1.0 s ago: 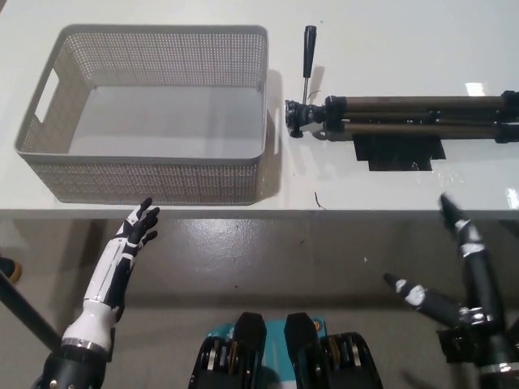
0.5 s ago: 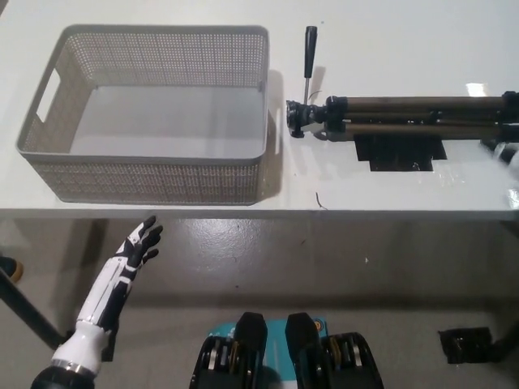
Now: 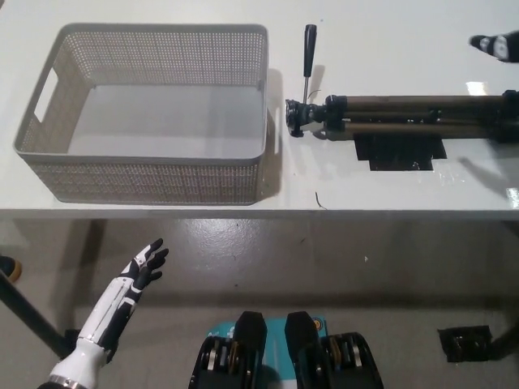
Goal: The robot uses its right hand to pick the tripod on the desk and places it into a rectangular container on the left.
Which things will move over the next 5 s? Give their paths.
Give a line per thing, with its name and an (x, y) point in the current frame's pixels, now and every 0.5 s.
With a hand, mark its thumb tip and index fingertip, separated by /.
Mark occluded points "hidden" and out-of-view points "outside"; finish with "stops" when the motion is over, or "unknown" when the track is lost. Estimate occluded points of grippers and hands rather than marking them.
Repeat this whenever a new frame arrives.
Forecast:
folded bronze and black tripod: (425, 116) (425, 116) (426, 119) (431, 134) (439, 132) (448, 118) (461, 67) hidden hidden (199, 23) (222, 66)
left robot hand: (161, 274)/(161, 240) (161, 284)/(163, 250) (162, 289)/(165, 256) (161, 292)/(165, 260) (165, 283)/(170, 253) (167, 280)/(171, 250) (171, 287)/(177, 257) (179, 304)/(186, 274) (196, 325)/(205, 293) (215, 337)/(223, 301) (232, 338)/(245, 296)
right robot hand: (470, 41)/(511, 0) (406, 82)/(403, 2) (377, 131)/(369, 77) (381, 160)/(367, 109) (390, 158)/(389, 113) (396, 139)/(403, 89) (401, 65)/(422, 8) outside outside (95, 19)/(118, 0) (149, 72)/(158, 28)

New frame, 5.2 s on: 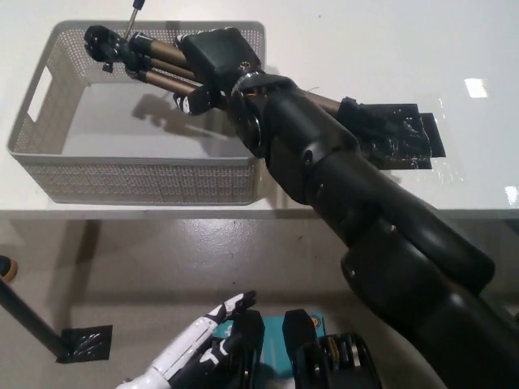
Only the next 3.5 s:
folded bronze and black tripod: (234, 88) (237, 95) (161, 108) (191, 114) (191, 114) (191, 114) (187, 116) (182, 118)
left robot hand: (239, 338)/(255, 293) (255, 337)/(270, 292) (273, 344)/(285, 301) (277, 342)/(290, 299) (277, 343)/(288, 301) (272, 345)/(282, 306) (251, 330)/(261, 296) (227, 308)/(237, 276)
right robot hand: (176, 99)/(178, 42) (182, 113)/(173, 57) (99, 135)/(60, 69) (95, 121)/(42, 31) outside outside (354, 256)/(380, 170) (414, 387)/(433, 320)

